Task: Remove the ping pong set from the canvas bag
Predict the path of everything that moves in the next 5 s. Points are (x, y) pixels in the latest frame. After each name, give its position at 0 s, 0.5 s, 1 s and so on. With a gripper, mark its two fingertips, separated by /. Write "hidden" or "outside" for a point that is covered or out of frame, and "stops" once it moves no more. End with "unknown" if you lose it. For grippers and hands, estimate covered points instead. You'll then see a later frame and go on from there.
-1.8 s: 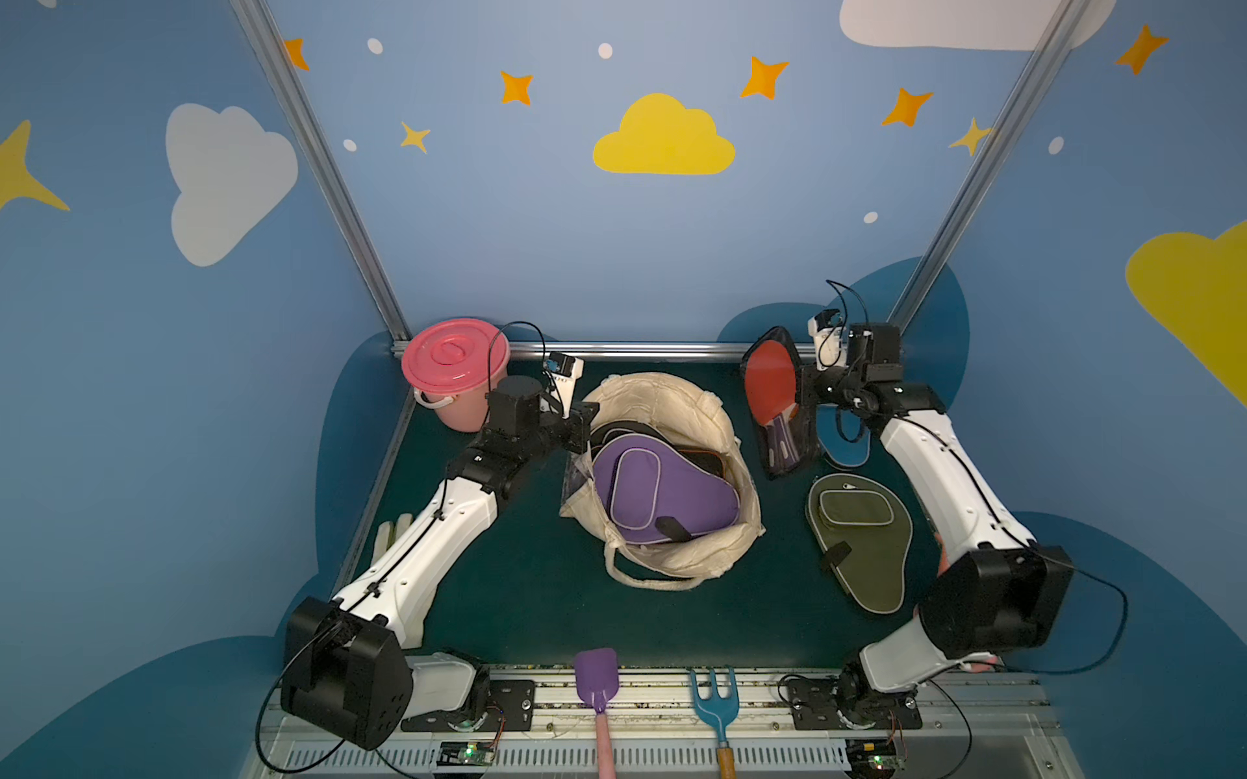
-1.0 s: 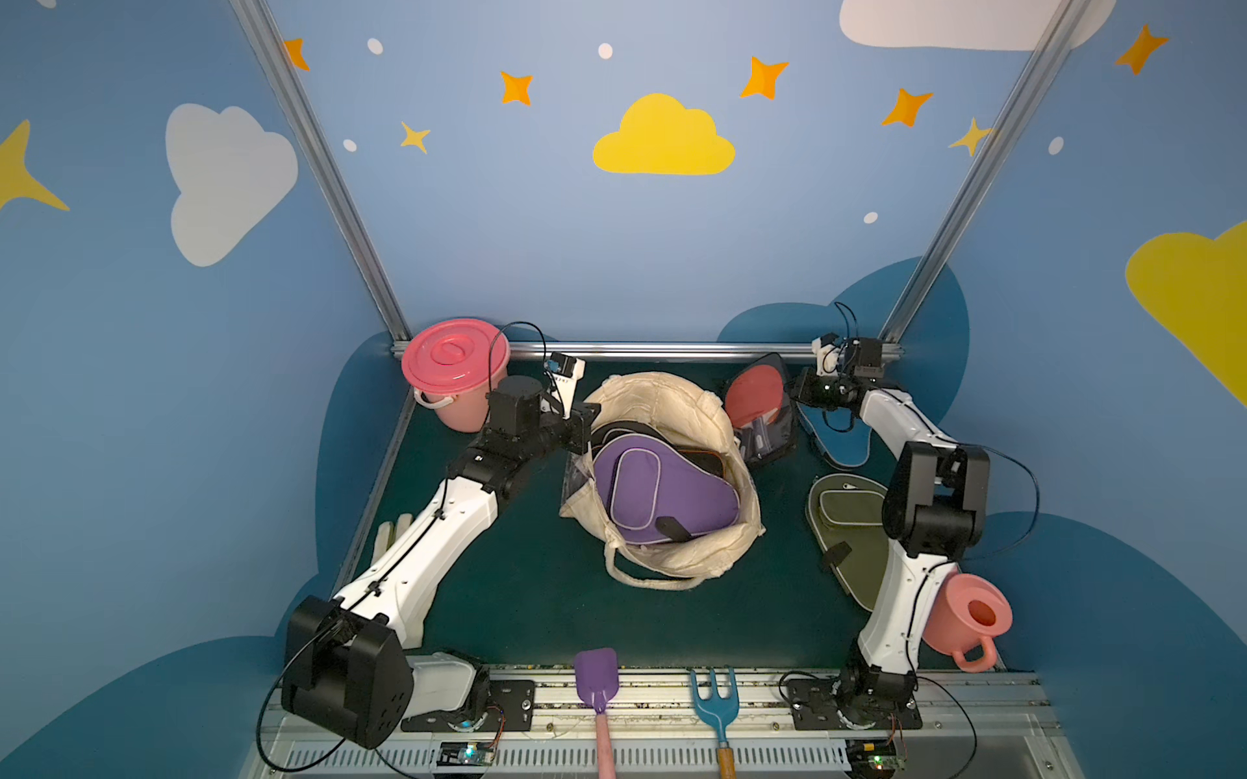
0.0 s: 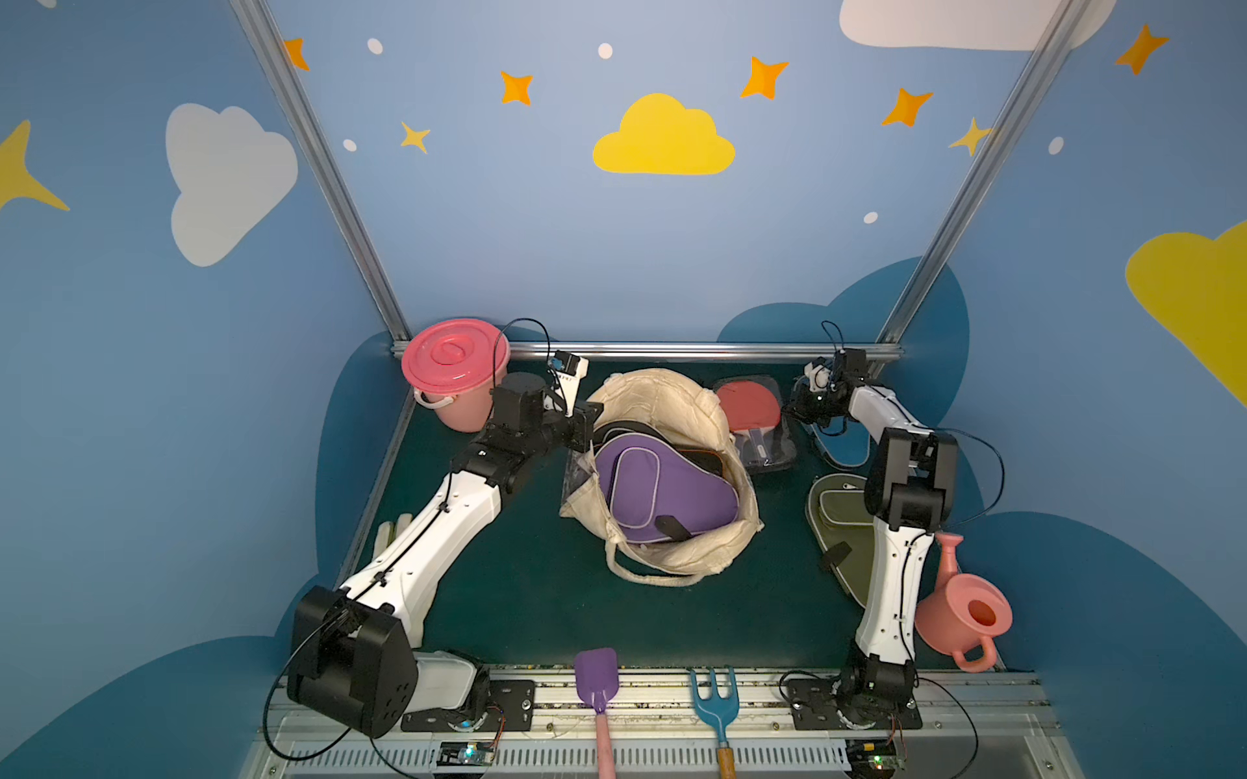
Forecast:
purple paddle case: (661, 489) (661, 489) (661, 489) (659, 491) (657, 497) (642, 495) (635, 494) stops
black and red ping pong set: (659, 487) (659, 487) (659, 487) (659, 488) (655, 493) (641, 495) stops
beige canvas bag: (661, 475) (661, 475) (661, 475) (661, 478) (661, 491) (641, 477) (630, 470) stops
black paddle case with white piping: (651, 475) (651, 475) (651, 475) (650, 476) (645, 481) (630, 488) stops
robot's left gripper: (601, 405)/(602, 406) (603, 406)/(603, 406) (603, 406)/(603, 406) (603, 406)/(603, 406) (590, 415)/(590, 415) (548, 421)/(548, 421) (565, 398)/(565, 399) (572, 405)/(572, 405) (579, 411)/(579, 411) stops
robot's right gripper: (783, 409)/(783, 409) (793, 412)/(793, 412) (789, 408)/(798, 414) (788, 379)/(814, 391) (762, 386)/(790, 384) (708, 421)/(731, 398) (627, 472)/(644, 440) (603, 471)/(626, 445) (614, 470)/(636, 447) (617, 475)/(635, 454) (625, 472)/(631, 465)

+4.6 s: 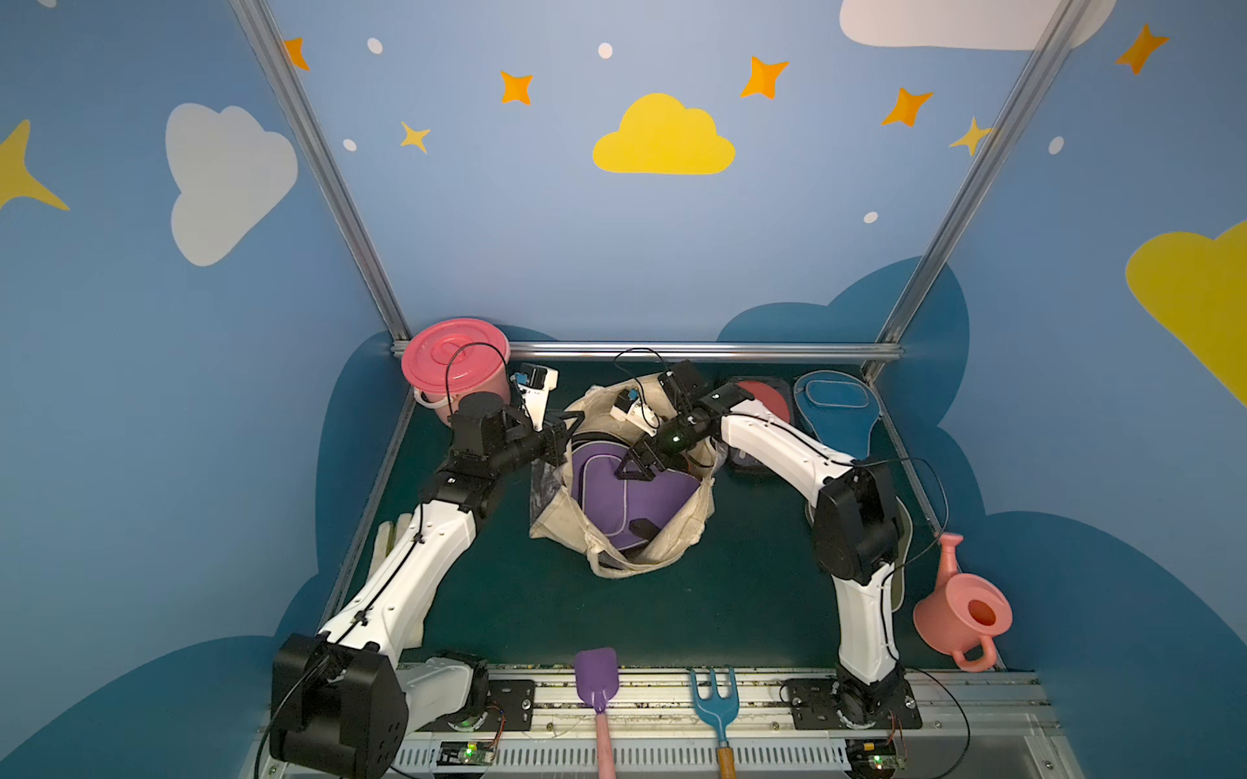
purple paddle case: (633, 495) (631, 497) (635, 495) (647, 440) (649, 456) (655, 458) (663, 443) (671, 428) (691, 409) (756, 368) (741, 370)
robot's left gripper: (584, 414)/(584, 414) (585, 415)/(585, 415) (582, 414)/(582, 414) (578, 410)/(578, 410) (598, 414)/(598, 414) (609, 420)/(609, 420) (607, 422)/(607, 422) (577, 415)/(577, 415) stops
robot's right gripper: (618, 475)/(635, 455) (627, 471)/(630, 467) (635, 464)/(635, 464) (666, 414)/(666, 414) (661, 433)/(661, 433) (656, 436)/(670, 421) (647, 444)/(652, 439) (660, 430)/(660, 430) (704, 391)/(705, 391) (793, 343)/(794, 342) (760, 356)/(761, 356)

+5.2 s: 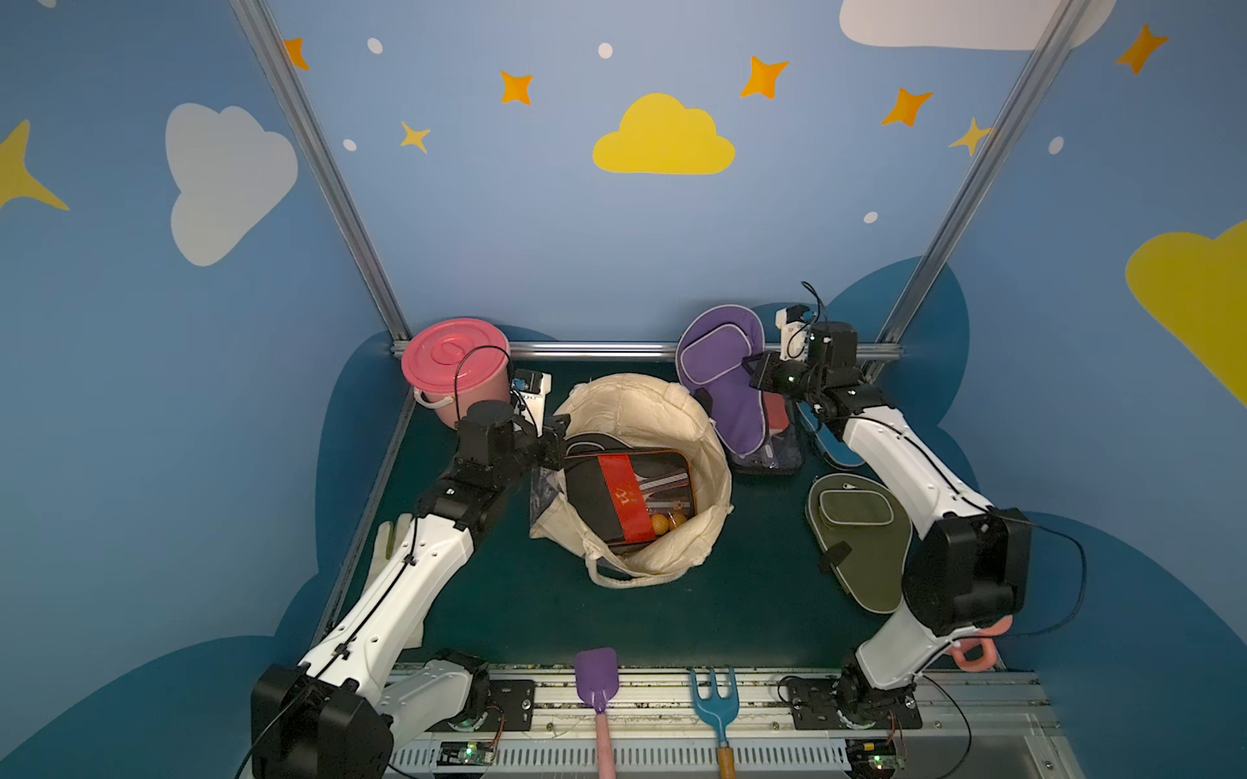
purple paddle case: (723, 378) (702, 393) (695, 402) (691, 406) (688, 411) stops
robot's right gripper: (745, 361)/(745, 361) (719, 385)/(720, 386) (708, 398)/(708, 399) (702, 399)/(705, 401) (699, 404)/(708, 410) (702, 408)/(713, 414) (707, 405)/(720, 412) (711, 396)/(724, 403) (710, 397)/(723, 404) (705, 402)/(720, 411) (697, 417)/(706, 422)

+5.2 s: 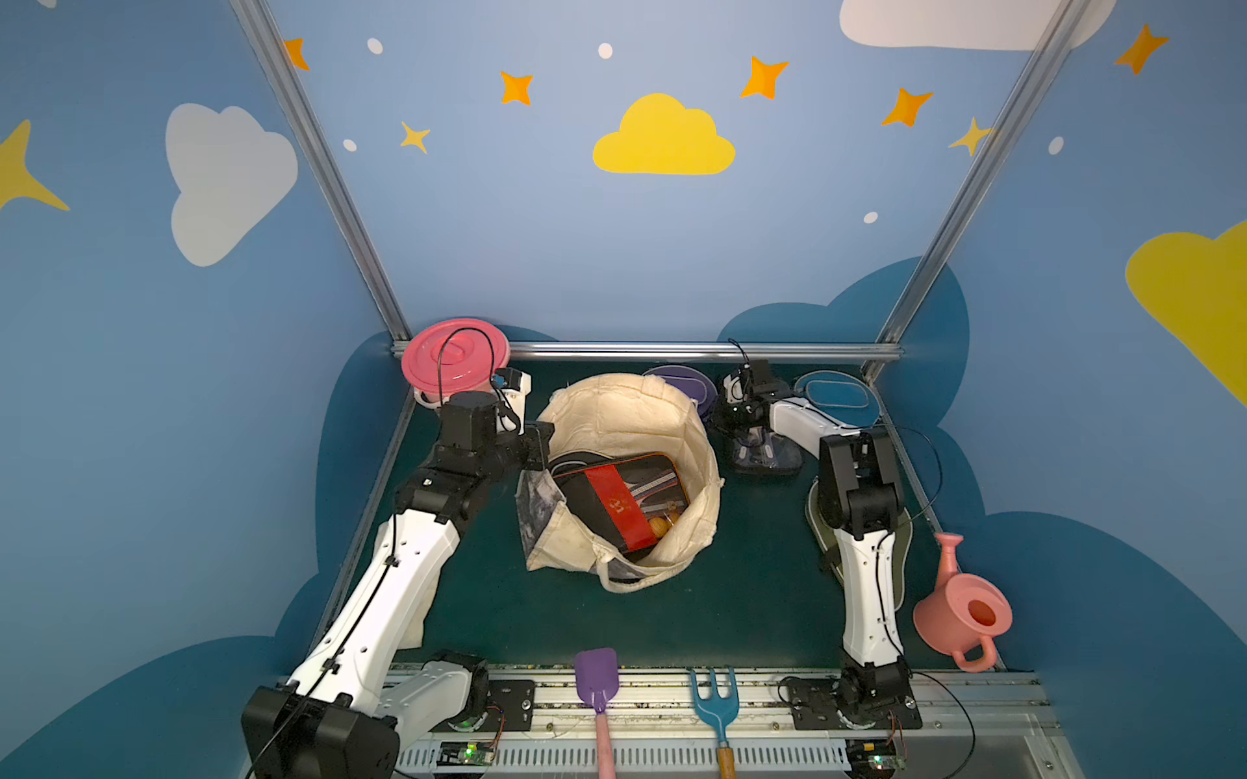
robot's left gripper: (553, 426)/(554, 426) (554, 425)/(554, 425) (554, 425)/(554, 425) (556, 425)/(556, 425) (561, 425)/(561, 426) (564, 426)/(564, 426) (567, 428)/(567, 428) (566, 431)/(567, 431) (584, 435)/(584, 435) stops
robot's right gripper: (698, 420)/(707, 425) (699, 421)/(702, 422) (709, 414)/(709, 414) (705, 417)/(720, 421) (706, 385)/(734, 388) (704, 427)/(729, 415) (698, 445)/(698, 445) (736, 469)/(737, 469) (709, 473)/(720, 462) (638, 510)/(644, 470) (611, 512)/(613, 478)

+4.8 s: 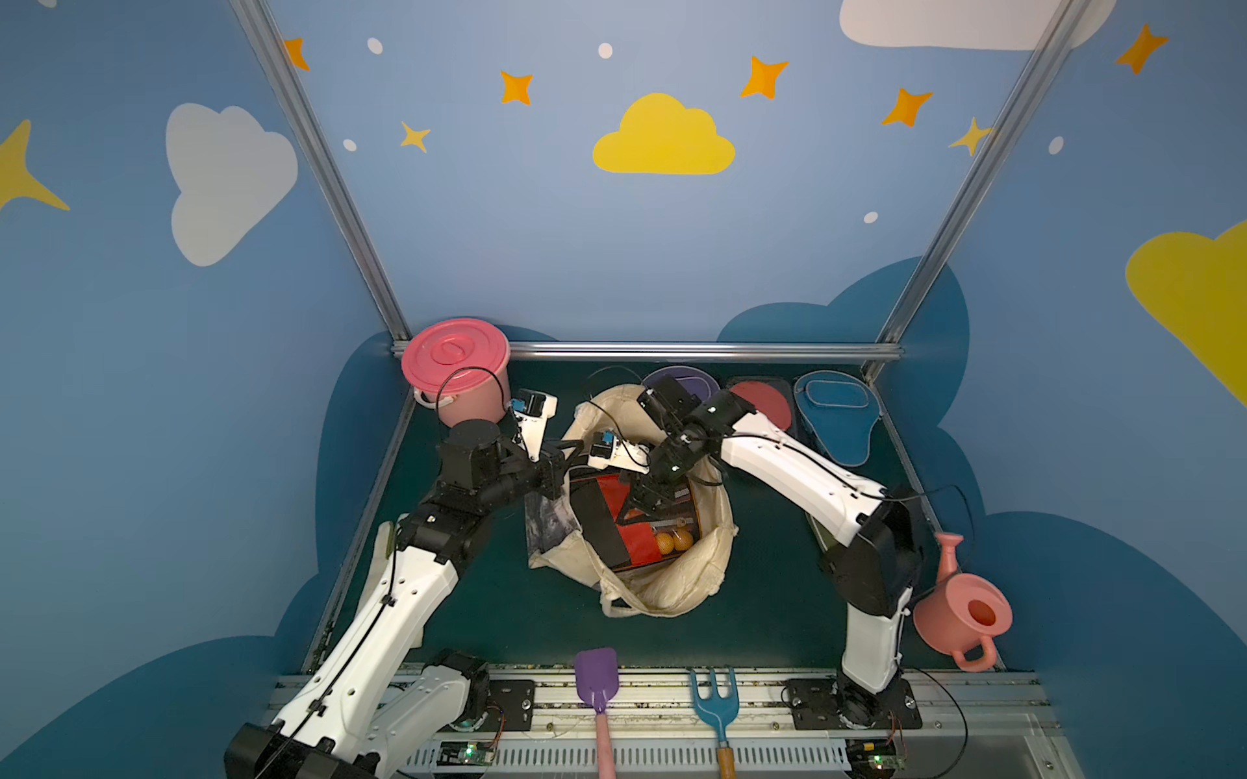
black and red ping pong set: (631, 518) (631, 513) (631, 513) (631, 514) (655, 531) (676, 520) (688, 486) (701, 438) (702, 407) (696, 414) (696, 435)
beige canvas bag: (631, 501) (624, 493) (623, 496) (623, 501) (651, 517) (671, 515) stops
black paddle case with white piping: (622, 508) (623, 508) (623, 509) (623, 510) (648, 526) (665, 529) (669, 526) stops
robot's left gripper: (584, 443)/(584, 443) (586, 440)/(586, 440) (587, 441)/(587, 441) (590, 442)/(590, 442) (606, 450)/(607, 450) (616, 439)/(616, 439) (598, 413)/(609, 419) (578, 379)/(620, 407) (612, 392)/(638, 424) (644, 411)/(647, 417) (644, 427)/(647, 434)
robot's right gripper: (618, 522)/(620, 485) (611, 489)/(615, 457) (613, 501)/(615, 475) (622, 488)/(622, 487) (652, 506)/(652, 505) (682, 486)/(683, 486) (702, 452)/(703, 451) (716, 411)/(717, 410) (730, 379)/(731, 378) (717, 383)/(717, 382) (725, 412)/(726, 377)

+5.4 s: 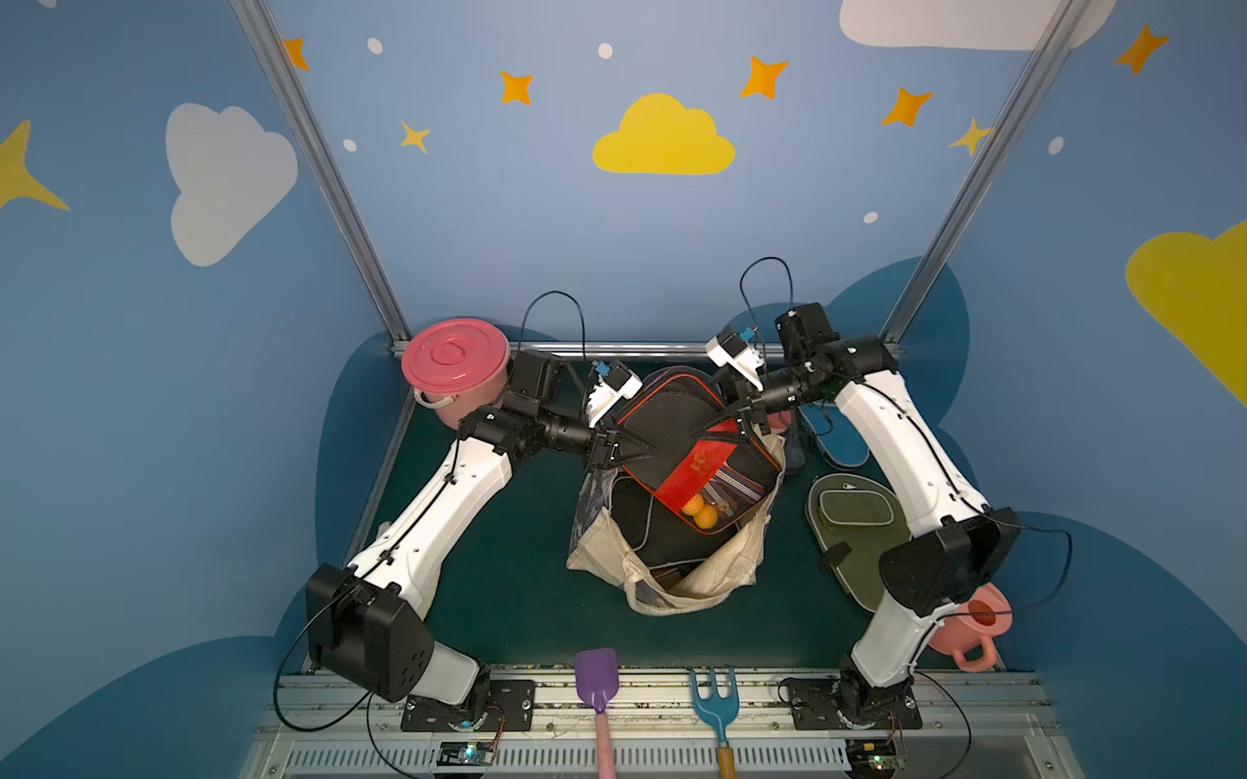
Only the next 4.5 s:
black and red ping pong set: (696, 452) (698, 436) (695, 413) (680, 410) (655, 376) (560, 311) (576, 395) (586, 405) stops
robot's left gripper: (653, 442)/(655, 449) (625, 413)/(645, 453) (621, 396)/(646, 430) (652, 402)/(659, 416) (637, 368)/(643, 376) (537, 310)/(546, 313) (554, 380)/(561, 379) (569, 389)/(575, 388) (576, 388)/(582, 387) (577, 388)/(585, 386)
robot's right gripper: (695, 432)/(689, 403) (702, 408)/(700, 403) (708, 374)/(707, 369) (692, 385)/(690, 380) (695, 398)/(693, 372) (676, 453)/(683, 421) (667, 499)/(679, 474) (664, 515)/(683, 496) stops

